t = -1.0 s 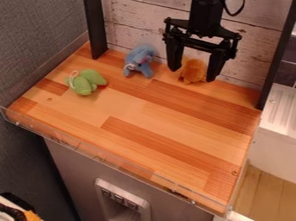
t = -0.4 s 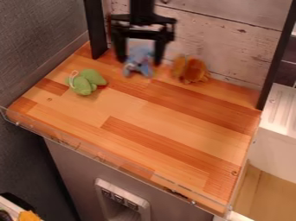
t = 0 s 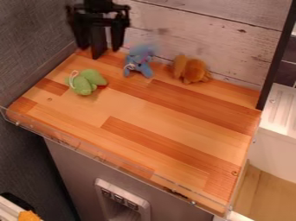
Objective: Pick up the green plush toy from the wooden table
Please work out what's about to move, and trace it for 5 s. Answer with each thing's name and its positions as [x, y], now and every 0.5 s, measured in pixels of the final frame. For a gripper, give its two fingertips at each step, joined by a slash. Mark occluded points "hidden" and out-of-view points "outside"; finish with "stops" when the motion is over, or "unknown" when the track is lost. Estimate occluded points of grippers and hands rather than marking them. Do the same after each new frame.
green plush toy: [86, 82] [86, 82] [86, 82] [85, 83] [83, 84] [83, 80] [86, 78] [82, 48] [79, 30] [81, 29] [80, 27]
black robot gripper: [84, 49]/[116, 51] [79, 58]/[108, 61] [75, 68]/[101, 72] [74, 75]/[98, 80] [76, 82]/[98, 88] [81, 77]/[98, 84] [84, 75]/[101, 82] [87, 49]/[100, 56] [85, 32]/[98, 39] [86, 31]/[100, 37] [86, 29]/[99, 36]

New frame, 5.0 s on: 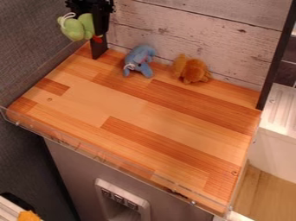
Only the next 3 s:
green plush toy: [80, 27] [80, 25] [80, 20] [79, 19] stops
black robot gripper: [86, 29]/[99, 36] [85, 27]/[98, 34] [85, 22]/[99, 28] stops

